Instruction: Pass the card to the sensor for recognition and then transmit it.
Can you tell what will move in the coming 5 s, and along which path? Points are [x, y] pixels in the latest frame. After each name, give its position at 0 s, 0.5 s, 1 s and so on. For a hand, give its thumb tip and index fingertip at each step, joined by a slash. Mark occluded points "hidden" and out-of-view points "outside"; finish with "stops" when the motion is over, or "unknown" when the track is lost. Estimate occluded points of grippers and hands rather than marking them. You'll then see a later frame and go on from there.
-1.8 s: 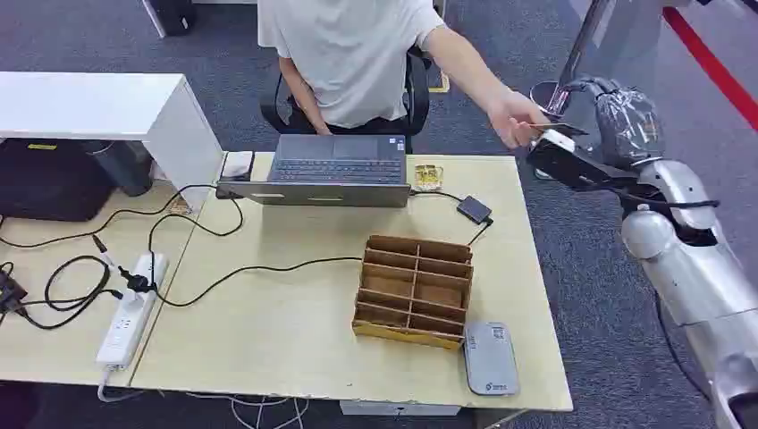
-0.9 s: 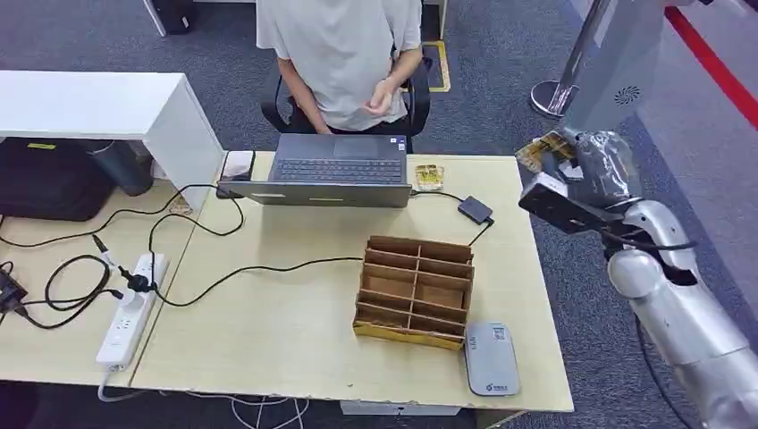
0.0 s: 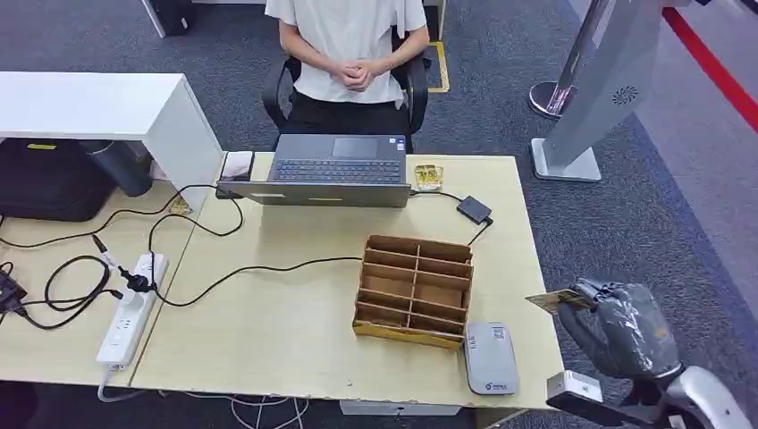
yellow printed card: [559, 301] [526, 333] [502, 357] [503, 357] [504, 357] [485, 276] [463, 184] [442, 97] hidden hidden hidden
five-fingered robot hand: [564, 308]/[574, 289] [529, 340]/[533, 322] [504, 363]/[502, 346] [506, 361]/[503, 345] [508, 359]/[503, 344] [487, 281]/[484, 263] [462, 192]/[462, 170] [439, 111]/[440, 82] [438, 175]/[431, 103] [454, 288]/[460, 213] [463, 360]/[472, 287]
human hand on the left: [359, 71]/[368, 78] [355, 79]/[361, 88] [351, 87]/[356, 97] [349, 92]/[353, 102] [347, 98]/[351, 107] [325, 109]/[326, 120] [300, 121]/[298, 135] [277, 133]/[271, 148] stops
human hand on the right: [345, 68]/[341, 77] [344, 74]/[339, 85] [343, 80]/[337, 93] [340, 85]/[334, 97] [337, 91]/[332, 102] [365, 92]/[363, 104] [399, 93]/[399, 105] [430, 97]/[433, 109] [424, 138]/[434, 156] [415, 159]/[429, 176] [410, 168]/[429, 184]

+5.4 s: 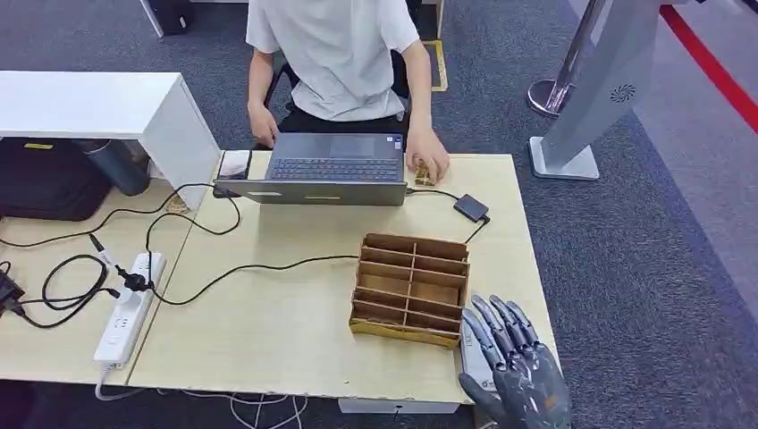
five-fingered robot hand: [462, 378]/[464, 312] [448, 374]/[445, 309] [436, 369]/[431, 304] [432, 368]/[425, 302] [435, 356]/[429, 291] [440, 342]/[436, 277] [443, 334]/[439, 269] [439, 348]/[435, 281] stops
human hand on the left: [277, 132]/[272, 148] [278, 126]/[271, 140] [278, 122]/[273, 136] [284, 123]/[276, 135] [286, 123]/[277, 135] [286, 123]/[278, 135] [287, 123]/[278, 135] [286, 124]/[278, 136] [282, 131]/[270, 143] [275, 140]/[257, 150] [272, 142]/[252, 149]
human hand on the right: [411, 166]/[432, 181] [432, 139]/[451, 142] [416, 140]/[422, 150] [416, 139]/[423, 150] [416, 139]/[422, 150] [417, 139]/[422, 150] [417, 140]/[422, 150] [415, 137]/[419, 148] [405, 122]/[409, 137] [414, 203]/[418, 223] [426, 286]/[435, 308]

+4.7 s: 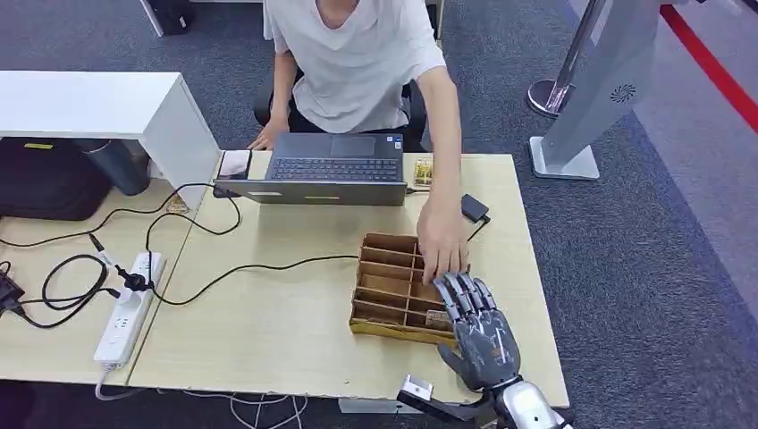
beige printed card: [442, 320] hidden hidden hidden hidden hidden [444, 329] [446, 319] [457, 264] [485, 165] [462, 126]
five-fingered robot hand: [441, 346]/[436, 280] [441, 345]/[437, 280] [440, 348]/[436, 283] [440, 351]/[435, 285] [442, 354]/[436, 288] [441, 346]/[438, 304] [444, 337]/[445, 318] [449, 323]/[451, 307] [469, 261]/[470, 244] [492, 166]/[497, 150] [487, 142]/[495, 101]
human hand on the right: [423, 261]/[426, 283] [428, 302]/[441, 325] [377, 120]/[379, 134] [350, 117]/[348, 128] [345, 126]/[343, 136] [345, 126]/[342, 136] [344, 126]/[341, 136] [347, 115]/[347, 124] [425, 186]/[437, 194] [483, 146]/[485, 161] [461, 116]/[451, 142]

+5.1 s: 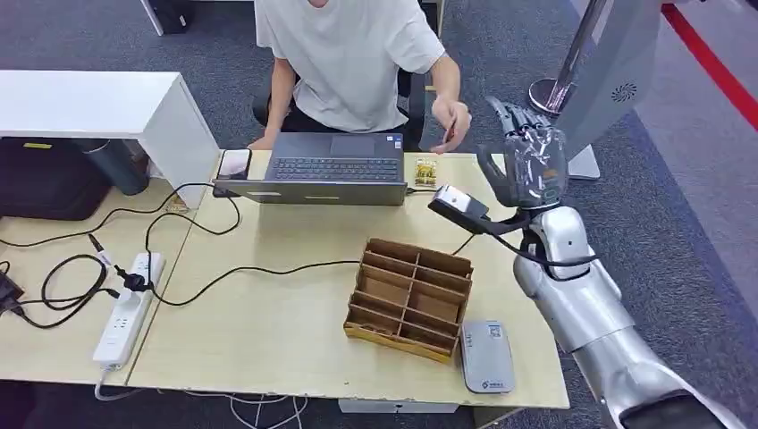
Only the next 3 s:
beige printed card: [449, 130] [429, 173] stops
five-fingered robot hand: [482, 149]/[490, 100] [502, 173]/[523, 100] outside outside outside outside outside
human hand on the left: [272, 143]/[250, 149] [275, 143]/[252, 148] [275, 142]/[252, 147] [274, 140]/[254, 149] [285, 131]/[261, 148] stops
human hand on the right: [448, 121]/[437, 149] [416, 166]/[434, 177] [419, 169]/[441, 177] [382, 117]/[384, 127] [376, 107]/[375, 117] [372, 118]/[370, 129] [371, 115]/[367, 125]

